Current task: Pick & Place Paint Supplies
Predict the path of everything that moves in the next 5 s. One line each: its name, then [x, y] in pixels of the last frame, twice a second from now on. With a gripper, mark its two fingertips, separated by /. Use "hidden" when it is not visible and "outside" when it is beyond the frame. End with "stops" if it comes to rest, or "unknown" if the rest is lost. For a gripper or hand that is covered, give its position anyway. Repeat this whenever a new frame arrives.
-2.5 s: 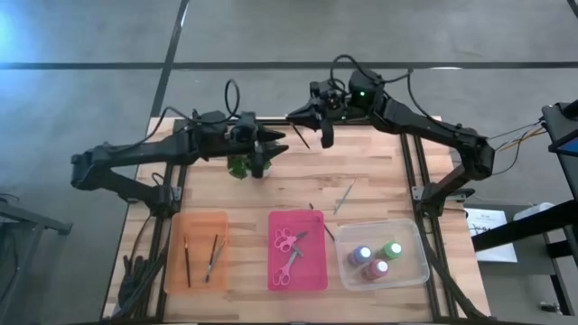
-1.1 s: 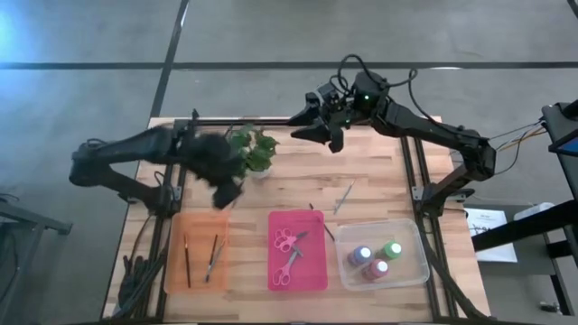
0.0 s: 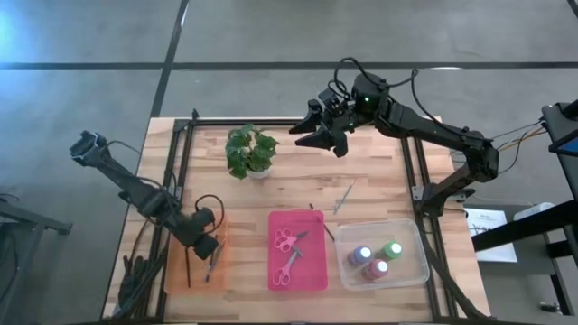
gray-blue paintbrush: [344, 197] [344, 197] [344, 197] [344, 197] [344, 197] [344, 197] [344, 197] [350, 196] [331, 164] [321, 147] [315, 146]
robot's left gripper: [210, 250]/[213, 252] [216, 251]/[218, 255] [230, 229]/[231, 232] [239, 199]/[241, 203] [240, 192]/[242, 195] [240, 192]/[243, 196] [240, 192]/[243, 195] [240, 192]/[243, 196] [254, 170]/[254, 176] [297, 162]/[298, 172] [309, 158]/[310, 170]
robot's right gripper: [297, 142]/[290, 132] [310, 147]/[311, 144] [356, 159]/[363, 155] [353, 172]/[365, 172] [351, 172]/[362, 176] [348, 178]/[359, 183] [353, 179]/[358, 181] [352, 176]/[352, 176] [331, 138]/[332, 138] [322, 118]/[322, 118] [318, 119]/[318, 119]

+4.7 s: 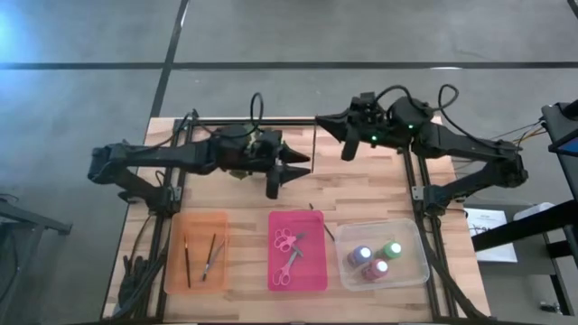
gray-blue paintbrush: [314, 144] [315, 147] [312, 149] [309, 150] [309, 151] [310, 152] [304, 156] [276, 175] [247, 194] [212, 250] [210, 252]
robot's left gripper: [309, 160]/[310, 172] [309, 157]/[310, 169] [309, 155]/[310, 166] [309, 156]/[310, 167] [311, 157]/[311, 164] [311, 161]/[311, 161] [311, 161]/[311, 161] [311, 159]/[311, 159] [245, 199]/[245, 199] [203, 251]/[203, 251] [208, 256]/[208, 256]
robot's right gripper: [316, 118]/[316, 118] [317, 121]/[317, 121] [311, 124]/[311, 124] [311, 124]/[311, 124] [311, 124]/[311, 124] [311, 126]/[311, 126] [310, 130]/[310, 129] [310, 137]/[310, 127] [321, 131]/[320, 119] [323, 133]/[322, 121] [327, 135]/[326, 124]

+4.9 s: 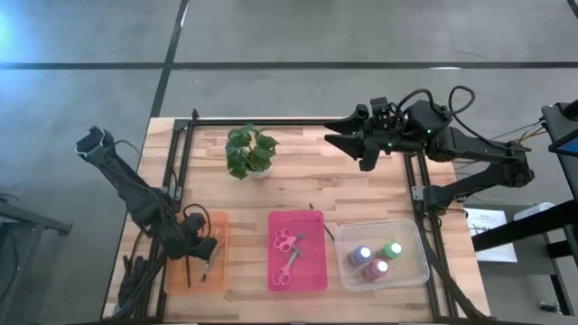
gray-blue paintbrush: [210, 252] [210, 252] [210, 252] [208, 254] [207, 259] [206, 264] stops
robot's left gripper: [207, 255]/[207, 255] [207, 255]/[208, 256] [208, 257]/[210, 257] [206, 257]/[213, 259] [206, 253]/[212, 256] [202, 251]/[208, 255] [197, 243]/[203, 248] stops
robot's right gripper: [325, 136]/[324, 124] [326, 135]/[325, 124] [326, 135]/[325, 124] [324, 138]/[325, 128] [320, 147]/[328, 146] [305, 172]/[317, 169] [303, 191]/[315, 187] [305, 201]/[317, 198] [307, 205]/[319, 202] [307, 206]/[314, 204] [308, 210]/[315, 208]

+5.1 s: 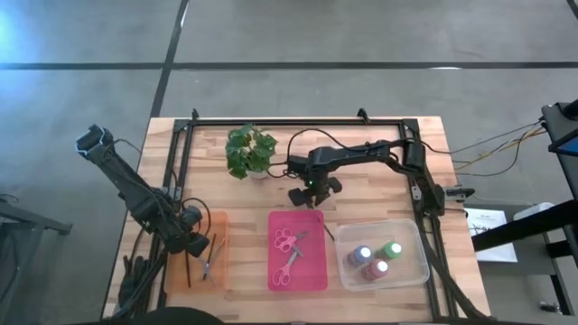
black paintbrush: [322, 222] [324, 206] [327, 190] [323, 176] [317, 166] [313, 163] [311, 163] [309, 164] [310, 162] [283, 185] [237, 224]
robot's left gripper: [195, 242]/[201, 246] [195, 242]/[201, 246] [198, 246]/[203, 252] [223, 241]/[224, 247] [263, 154]/[265, 161] [302, 165]/[304, 174] [311, 166]/[312, 175] [311, 161]/[313, 168] [312, 164]/[313, 165] [308, 167]/[309, 168] [235, 226]/[235, 227]
robot's right gripper: [310, 210]/[316, 208] [316, 200]/[316, 200] [317, 170]/[317, 170] [322, 154]/[322, 154] [311, 147]/[311, 147] [317, 140]/[317, 140] [309, 142]/[309, 142] [309, 143]/[309, 143] [309, 143]/[309, 143] [309, 146]/[311, 139] [316, 141]/[321, 131]

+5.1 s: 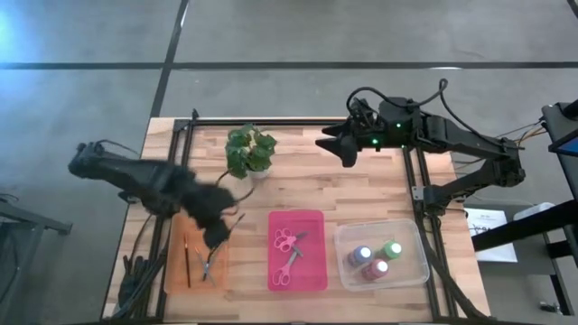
gray-blue paintbrush: [205, 265] [205, 264] [205, 263] [205, 263] [205, 263] [206, 262] [214, 262] [220, 264] stops
black paintbrush: [228, 232] [215, 252] [214, 260] [214, 260] [214, 259] [211, 255] [216, 258] [223, 260] stops
robot's left gripper: [228, 235]/[228, 236] [212, 256]/[212, 256] [216, 260]/[216, 260] [216, 260]/[217, 260] [216, 259]/[217, 260] [213, 257]/[215, 257] [208, 254]/[213, 256] [238, 245]/[238, 247] [251, 180]/[251, 181] [234, 196]/[234, 196] [228, 202]/[228, 202]
robot's right gripper: [316, 142]/[322, 132] [320, 149]/[327, 139] [321, 149]/[329, 141] [321, 149]/[329, 141] [321, 150]/[329, 141] [321, 150]/[329, 141] [321, 150]/[329, 141] [321, 150]/[329, 141] [321, 149]/[329, 140] [315, 147]/[324, 140] [304, 149]/[313, 141]

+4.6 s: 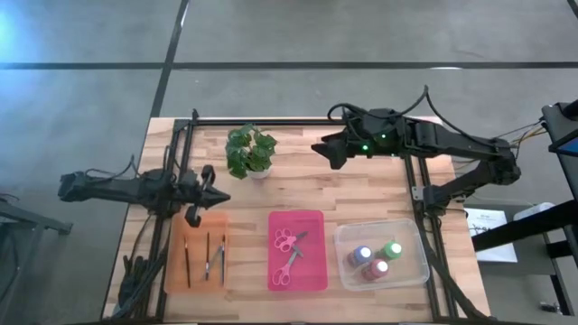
robot's right gripper: [312, 146]/[321, 139] [304, 149]/[313, 141] [304, 147]/[311, 136] [301, 131]/[304, 126] [336, 163]/[336, 163] [382, 182]/[382, 182] [382, 185]/[382, 185] [367, 177]/[367, 177] stops

